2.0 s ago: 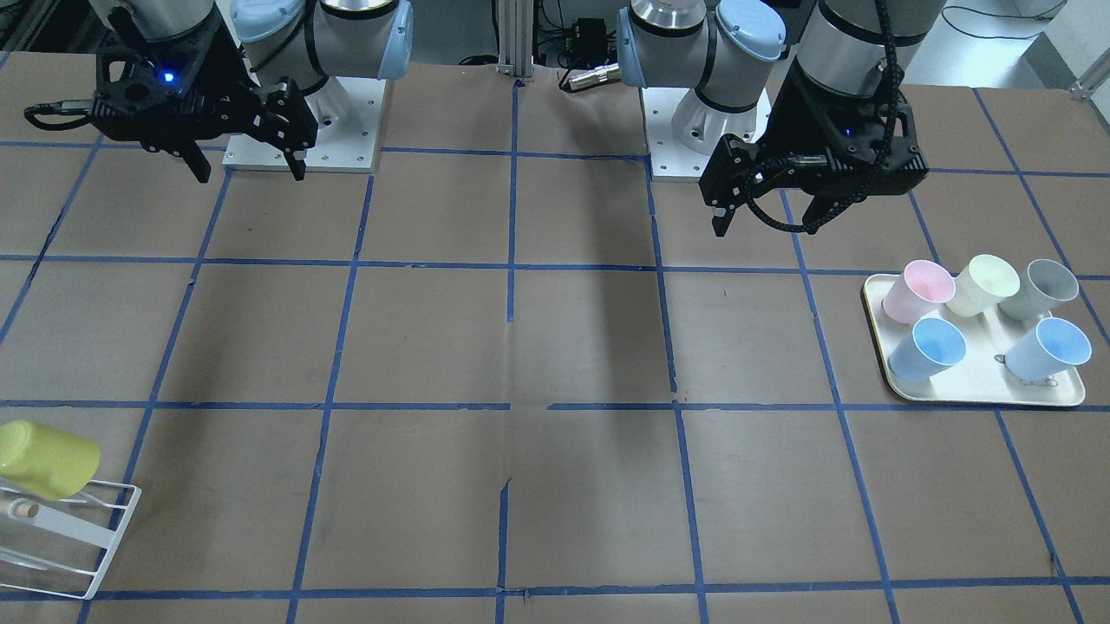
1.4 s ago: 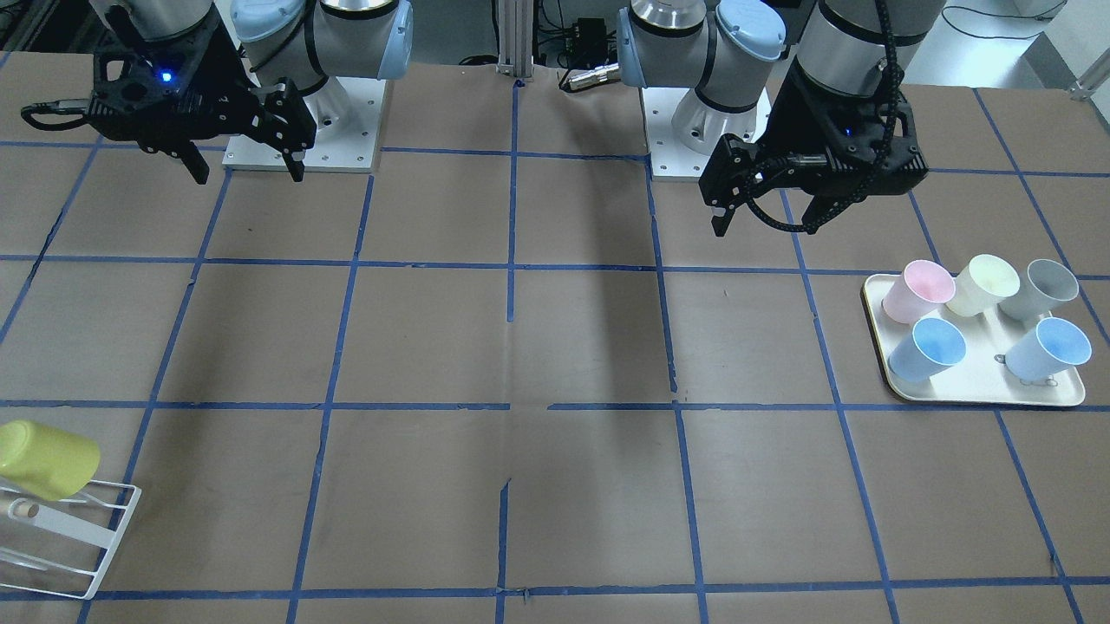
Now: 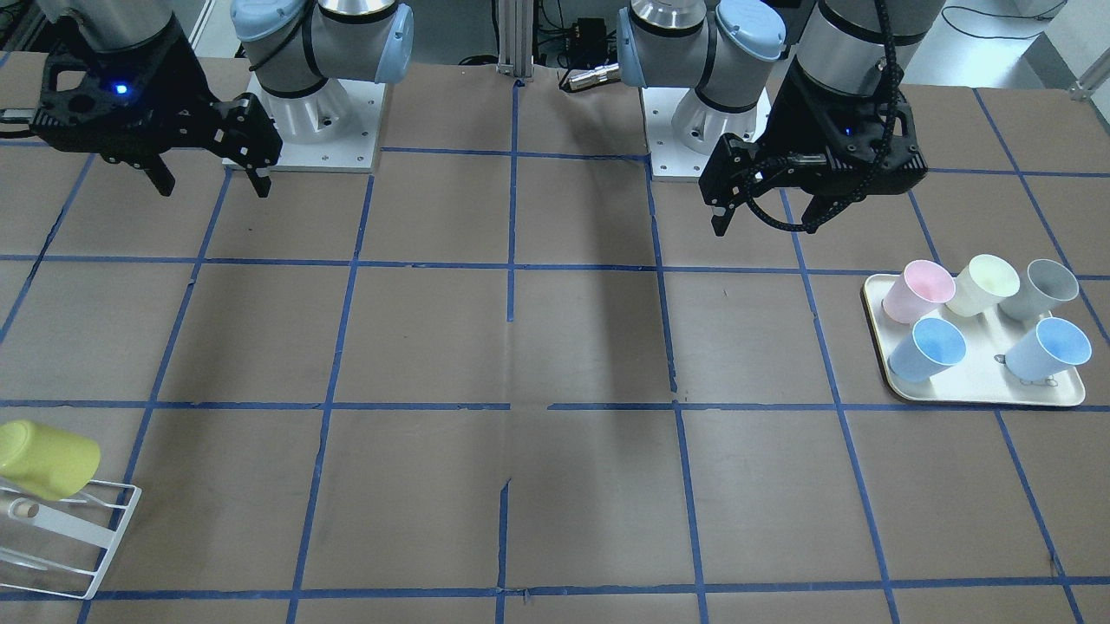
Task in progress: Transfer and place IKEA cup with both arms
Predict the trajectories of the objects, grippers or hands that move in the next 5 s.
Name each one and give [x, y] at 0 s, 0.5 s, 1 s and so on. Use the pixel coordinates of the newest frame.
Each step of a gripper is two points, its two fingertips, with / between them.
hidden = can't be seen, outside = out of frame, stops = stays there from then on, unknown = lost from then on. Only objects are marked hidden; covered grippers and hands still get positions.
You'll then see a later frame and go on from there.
robot's right gripper: [261, 195]/[173, 193] [180, 243]/[87, 247] [101, 313]/[5, 328] [69, 377]/outside [68, 408]/outside [67, 428]/outside [74, 435]/outside [75, 437]/outside [74, 437]/outside [72, 437]/[4, 454] [73, 428]/[7, 445]

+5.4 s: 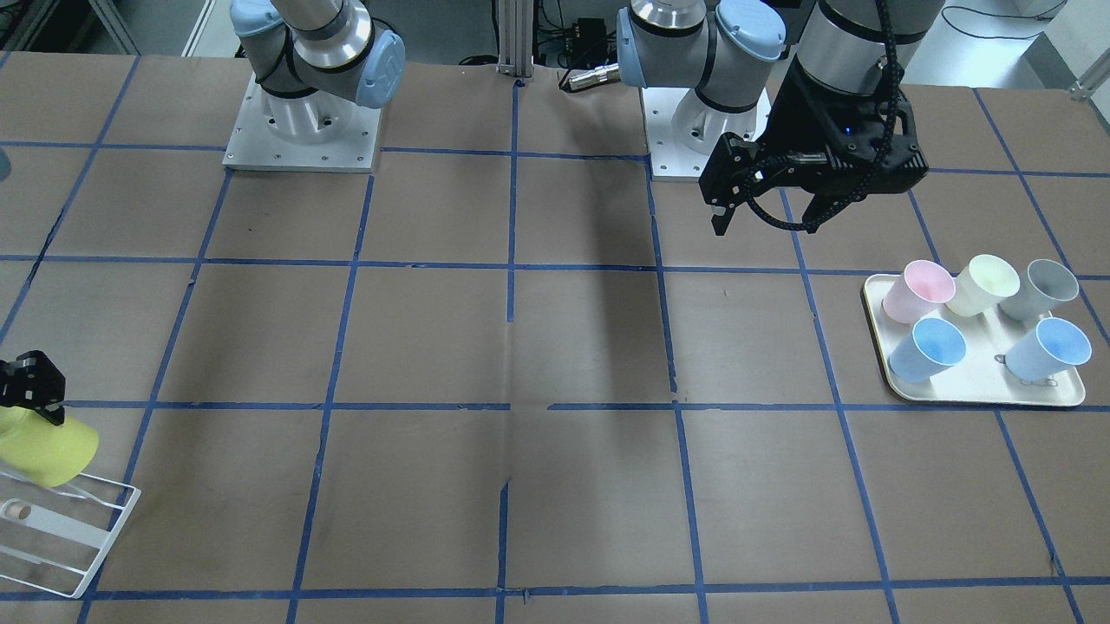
yellow plastic cup: [45, 445] [42, 407] [39, 369] [61, 330] [234, 286] [317, 262] [364, 245] [409, 229] [435, 220] [458, 211] [468, 207]
robot's left gripper: [803, 229]/[721, 231] [804, 230]/[722, 232] [800, 231]/[719, 232] [790, 234]/[710, 230] [749, 237]/[685, 219] [661, 232]/[622, 197] [593, 213]/[575, 159] [536, 200]/[527, 136] [505, 214]/[492, 149] [492, 214]/[476, 154] [477, 195]/[467, 160]
robot's right gripper: [58, 418]/outside [41, 399]/outside outside [54, 294]/outside [241, 248]/[204, 288] [340, 198]/[322, 244] [364, 173]/[360, 221] [389, 198]/[389, 238] [423, 185]/[420, 224] [440, 180]/[436, 218] [455, 183]/[450, 219]

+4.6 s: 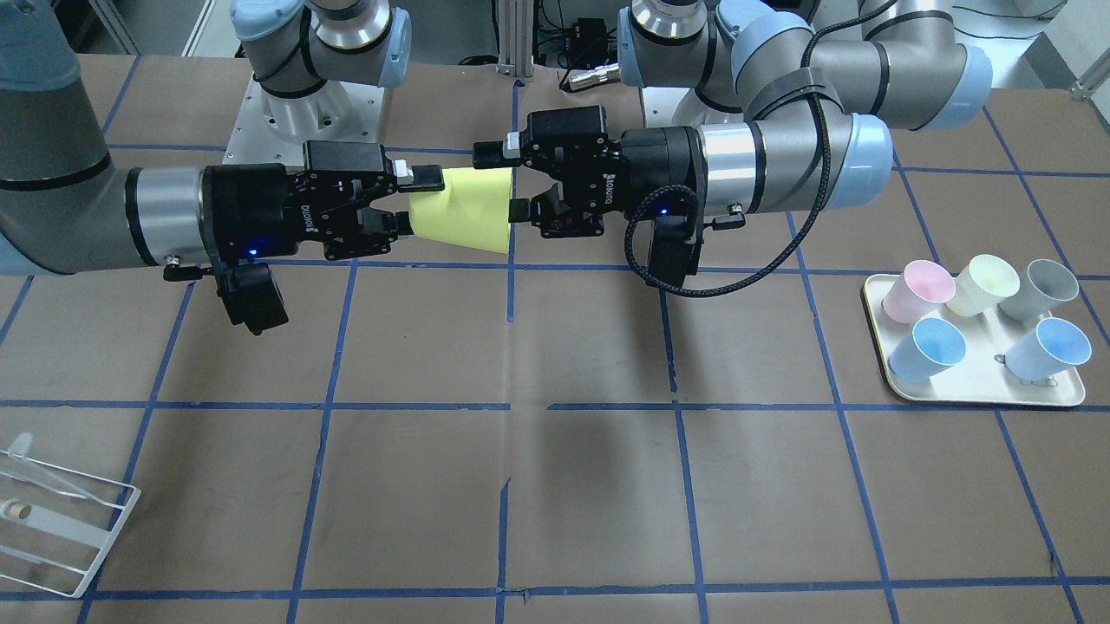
yellow plastic cup: [461, 210] [469, 207] [477, 204] [524, 226] [588, 257] [682, 275] [816, 273] [927, 288] [1006, 324] [1012, 333] [999, 331]
robot's left gripper: [488, 211]/[473, 154] [476, 191]/[467, 164] [475, 178]/[474, 175] [480, 183]/[479, 180] [544, 233]/[542, 231] [648, 255]/[645, 254] [763, 249]/[760, 248] [910, 267]/[907, 265] [984, 304]/[982, 302] [1003, 323]/[1001, 321] [989, 321]/[987, 319]
robot's right gripper: [444, 179]/[440, 217] [455, 183]/[450, 220] [453, 183]/[448, 223] [434, 178]/[428, 223] [348, 178]/[345, 220] [308, 178]/[294, 217] [264, 190]/[214, 219] [241, 221]/[164, 231] [280, 240]/[196, 234] [279, 226]/[197, 212] [309, 203]/[228, 189]

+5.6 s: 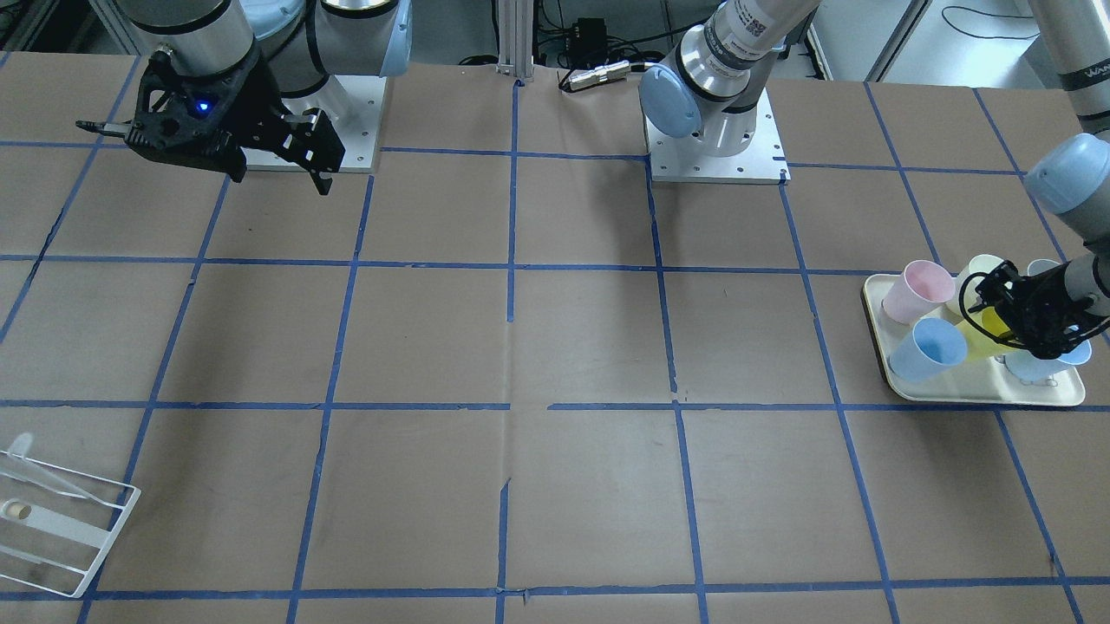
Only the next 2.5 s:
robot's left gripper: [996, 336]/[974, 311] [1016, 316]/[973, 268] [989, 266]/[931, 224] [884, 215]/[811, 186] [793, 206]/[718, 191] [768, 217]/[690, 215]

